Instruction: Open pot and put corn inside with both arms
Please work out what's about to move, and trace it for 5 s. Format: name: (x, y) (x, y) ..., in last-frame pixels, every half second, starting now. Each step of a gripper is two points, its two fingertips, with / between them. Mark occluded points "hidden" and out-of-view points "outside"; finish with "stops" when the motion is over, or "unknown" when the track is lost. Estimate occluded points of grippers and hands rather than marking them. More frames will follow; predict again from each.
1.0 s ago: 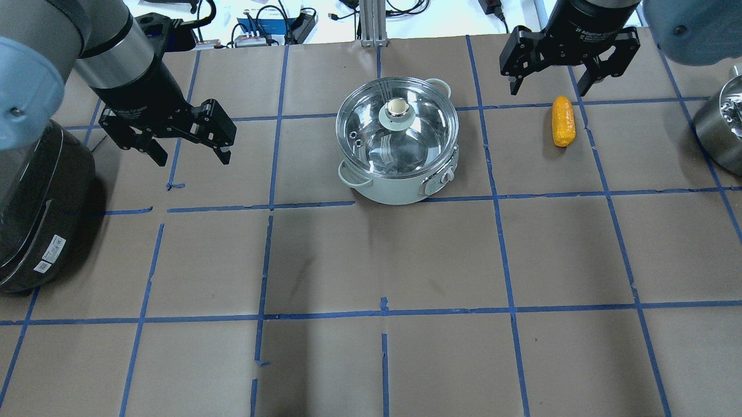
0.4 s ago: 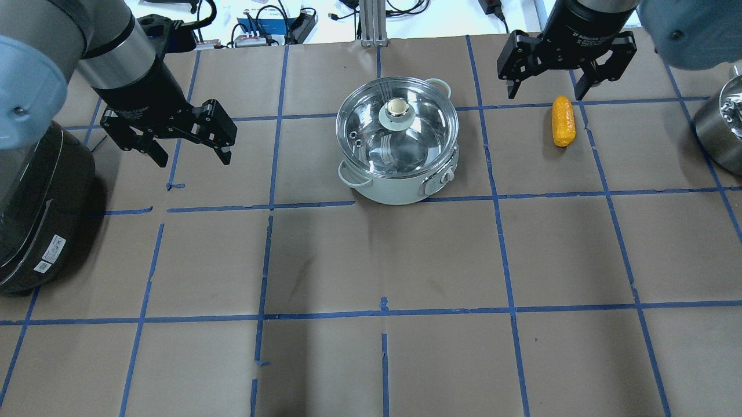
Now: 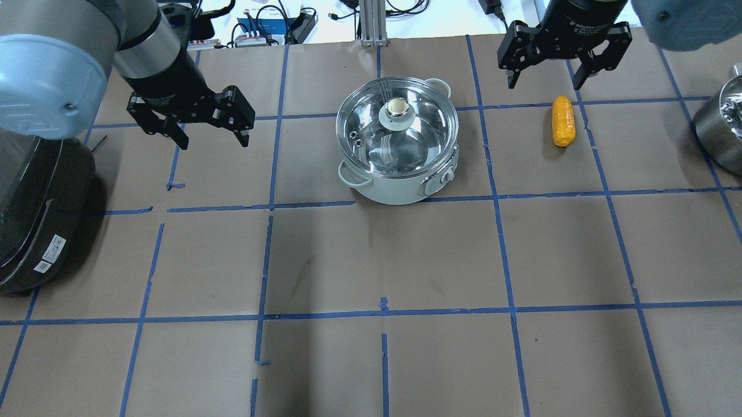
glass pot lid: (397, 126) (397, 126) (397, 126) (402, 127) (395, 125) (315, 109) (241, 104) (212, 133) (219, 145) (222, 151) (223, 152)
yellow corn cob: (562, 120) (562, 120) (562, 120) (564, 120) (563, 115) (546, 73) (504, 47) (416, 79) (408, 114) (404, 133) (403, 138)
robot's left gripper: (190, 146)/(245, 143) (271, 108)/(324, 107) (349, 97)/(398, 95) (382, 112)/(427, 110) (392, 112)/(419, 111) (351, 88)/(377, 87) (216, 89)/(241, 89) (197, 121)/(219, 122) (205, 133)/(224, 133) (207, 136)/(227, 137) (184, 121)/(224, 122)
robot's right gripper: (513, 84)/(572, 85) (538, 81)/(586, 83) (552, 105)/(592, 103) (549, 125)/(580, 124) (558, 119)/(575, 118) (584, 74)/(605, 72) (474, 47)/(495, 42) (400, 91)/(419, 87) (399, 126)/(417, 122) (396, 139)/(413, 136) (395, 144)/(412, 141)

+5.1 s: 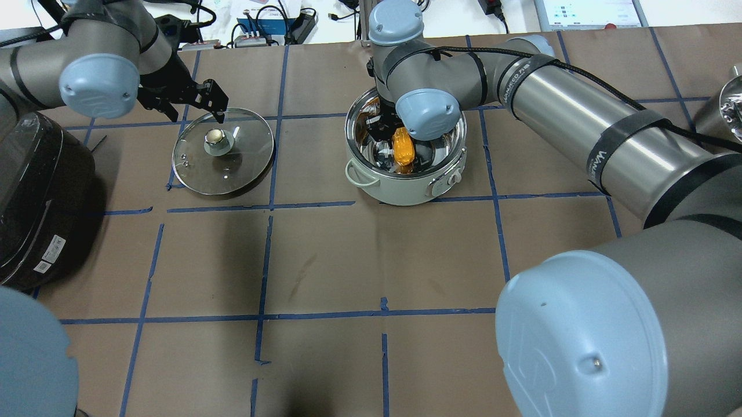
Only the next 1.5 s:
robot's left gripper: (180, 119)/(222, 120) (178, 112)/(230, 120) (187, 111)/(240, 119) (194, 112)/(246, 119)
robot's right gripper: (394, 144)/(414, 139) (389, 119)/(433, 109) (444, 106)/(502, 98) (486, 106)/(548, 104)

